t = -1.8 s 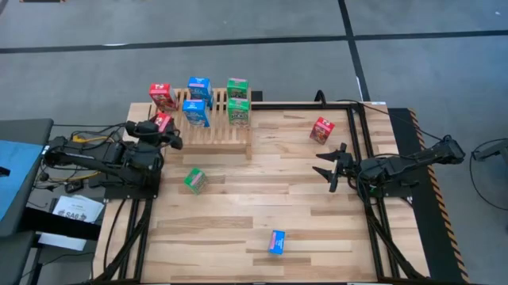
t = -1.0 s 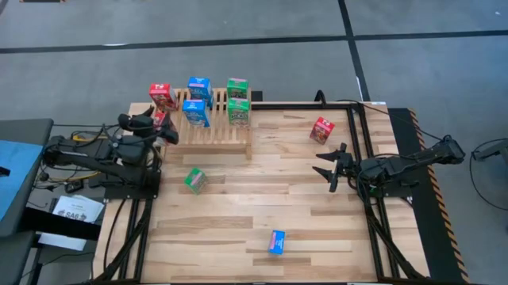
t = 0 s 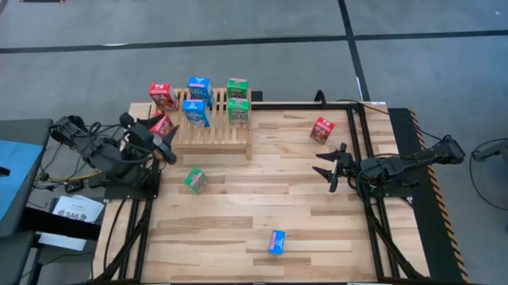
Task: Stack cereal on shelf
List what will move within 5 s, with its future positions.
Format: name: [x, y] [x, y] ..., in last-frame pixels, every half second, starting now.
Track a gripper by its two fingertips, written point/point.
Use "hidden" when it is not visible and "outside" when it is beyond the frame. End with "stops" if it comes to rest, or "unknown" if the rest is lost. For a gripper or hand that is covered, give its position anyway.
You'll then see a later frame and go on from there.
red cereal box: [162, 128] [162, 128] [162, 128] [162, 128] [162, 127] [161, 123] [160, 120] stops
robot's left gripper: [164, 112]/[177, 123] [173, 122]/[185, 132] [176, 135]/[185, 146] [167, 147]/[176, 157] [163, 141]/[173, 148] [159, 134]/[170, 140] [154, 127]/[166, 132] [150, 121]/[163, 125] [148, 118]/[162, 121] [143, 114]/[156, 118] [150, 126]/[162, 130]

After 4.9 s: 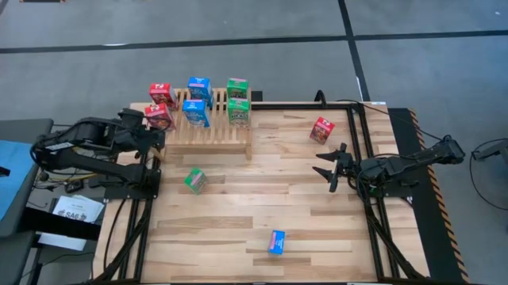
robot's left gripper: [149, 125]/[161, 128] [154, 126]/[167, 129] [151, 123]/[164, 126] [151, 125]/[164, 128] [153, 123]/[166, 126] [152, 120]/[166, 122] [154, 124]/[167, 126] [157, 130]/[170, 132] [159, 132]/[170, 134] [161, 132]/[167, 133] [159, 129]/[165, 129]

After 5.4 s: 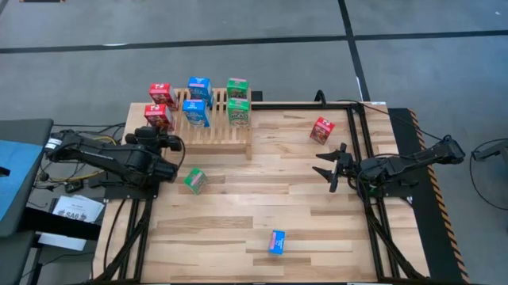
robot's left gripper: [159, 126]/[165, 126] [159, 123]/[165, 123] [161, 122]/[167, 122] [160, 122]/[166, 123] [163, 125]/[169, 126] [177, 135]/[182, 137] [188, 146]/[196, 154] [205, 163]/[210, 178] [211, 176]/[212, 193] [212, 180]/[212, 199] [212, 180]/[212, 198]

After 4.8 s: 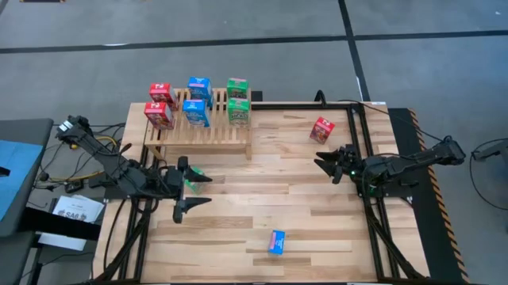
robot's right gripper: [314, 160]/[316, 153] [315, 159]/[315, 154] [322, 157]/[319, 144] [302, 179]/[299, 163] [289, 205]/[282, 189] [285, 227]/[276, 211] [279, 234]/[270, 218] [284, 243]/[273, 230] [287, 245]/[275, 235] [279, 243]/[267, 231] [277, 230]/[265, 217]

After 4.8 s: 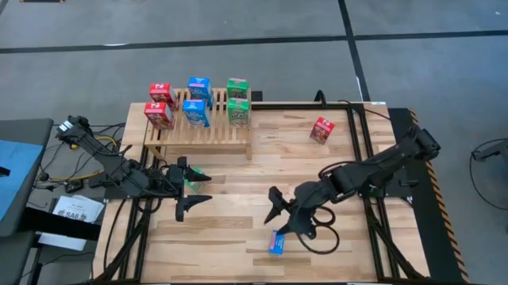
robot's left gripper: [212, 178]/[212, 196] [212, 177]/[212, 195] [207, 164]/[212, 181] [207, 165]/[212, 182] [207, 171]/[210, 188] [208, 169]/[211, 186] [196, 174]/[192, 193] [194, 178]/[190, 196] [196, 175]/[193, 192] [194, 170]/[194, 186] [194, 168]/[194, 184]
robot's right gripper: [277, 234]/[264, 222] [281, 233]/[268, 222] [280, 241]/[266, 231] [282, 242]/[268, 232] [284, 246]/[270, 236] [282, 244]/[268, 234] stops

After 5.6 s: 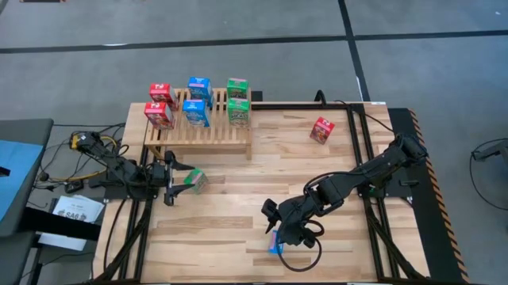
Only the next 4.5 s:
robot's right gripper: [280, 244]/[266, 233] [283, 242]/[270, 232] [281, 242]/[267, 232] [277, 237]/[265, 226] [274, 233]/[262, 221] [272, 231]/[261, 218] [270, 233]/[260, 219] [274, 237]/[263, 224] [268, 228]/[259, 214] [273, 232]/[260, 213]

